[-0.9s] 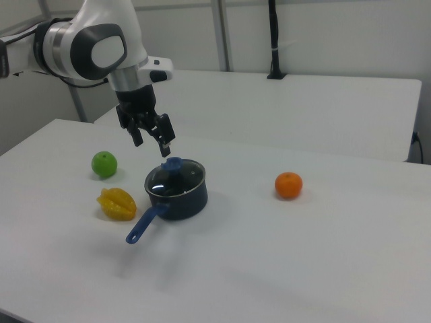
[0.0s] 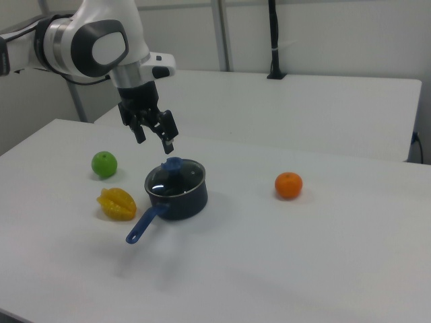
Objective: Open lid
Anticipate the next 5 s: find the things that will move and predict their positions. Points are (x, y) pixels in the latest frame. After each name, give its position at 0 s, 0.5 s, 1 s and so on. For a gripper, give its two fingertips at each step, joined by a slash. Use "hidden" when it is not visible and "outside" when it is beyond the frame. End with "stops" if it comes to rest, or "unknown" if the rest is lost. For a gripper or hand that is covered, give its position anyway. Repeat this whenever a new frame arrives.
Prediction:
glass lid with blue knob: (175, 177) (175, 177) (175, 177) (175, 177) (175, 177) (175, 177) (175, 177) (177, 174) (180, 170) (201, 178) (234, 195)
robot gripper: (141, 143)/(169, 153) (149, 144)/(176, 154) (156, 146)/(184, 155) (160, 149)/(188, 158) (159, 157)/(186, 163) (159, 163)/(183, 168) (157, 165)/(179, 169) (160, 163)/(178, 167) (165, 160)/(182, 164) (186, 167)/(204, 172) (218, 181)/(238, 189)

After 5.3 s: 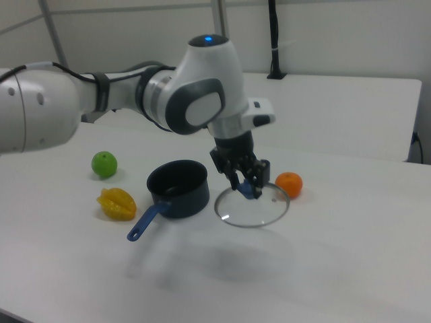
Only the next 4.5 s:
glass lid with blue knob: (252, 205) (261, 224) (261, 230) (259, 233) (257, 236) stops
robot gripper: (236, 189)/(257, 198) (246, 210)/(266, 219) (245, 216)/(266, 226) (243, 220)/(265, 230) (241, 224)/(263, 234) (239, 214)/(268, 226) (216, 176)/(245, 188) (183, 155)/(212, 167) (151, 144)/(178, 154) (146, 142)/(174, 153)

